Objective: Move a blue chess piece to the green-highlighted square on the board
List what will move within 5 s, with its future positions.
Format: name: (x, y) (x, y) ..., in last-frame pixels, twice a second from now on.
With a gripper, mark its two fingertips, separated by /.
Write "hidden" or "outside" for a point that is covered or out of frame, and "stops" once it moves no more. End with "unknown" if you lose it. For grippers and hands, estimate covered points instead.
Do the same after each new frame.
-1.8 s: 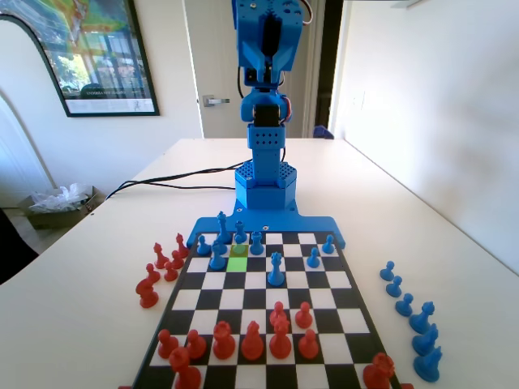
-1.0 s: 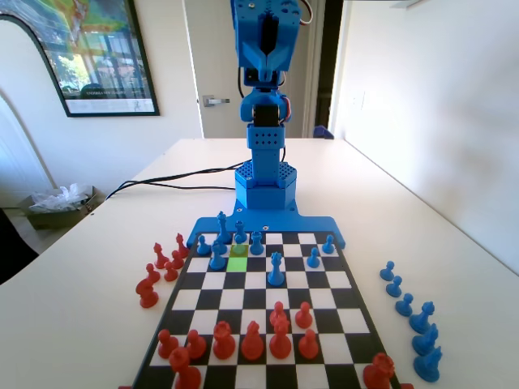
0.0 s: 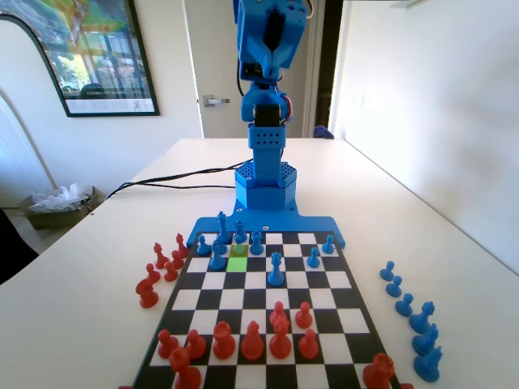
gripper: (270, 93)/(270, 93) (280, 97)/(280, 97) (250, 163)/(250, 163) (257, 188)/(257, 188) (255, 220)/(255, 220) (235, 238)/(236, 237) (243, 252)/(245, 249) (242, 255)/(245, 251) (238, 250)/(242, 246) (236, 259)/(240, 254) (238, 262)/(241, 258)

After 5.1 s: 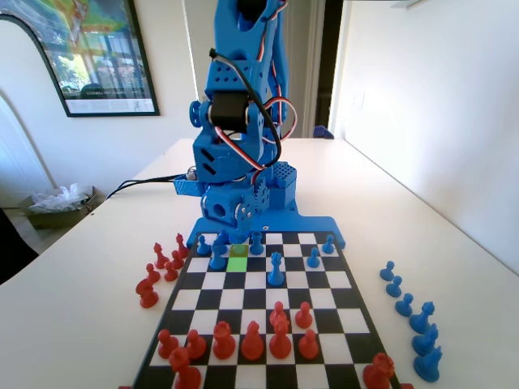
blue chess pawn: (238, 246) (239, 245) (239, 239) (242, 237) (239, 246) (236, 257) stops
gripper: (239, 261)/(242, 257) (239, 264)/(240, 262) (239, 258)/(241, 257) (244, 259)/(245, 258) (239, 269)/(240, 267) (235, 284)/(237, 282) (233, 283)/(235, 281) (235, 279)/(238, 276) (237, 272)/(242, 265) (241, 259)/(241, 259) (250, 198)/(250, 198)

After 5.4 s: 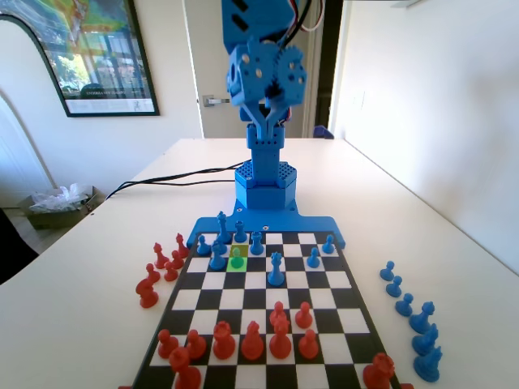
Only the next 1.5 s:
gripper: (260, 157)/(260, 157) (261, 124)/(261, 124) (259, 101)/(259, 101) (259, 101)/(259, 101)

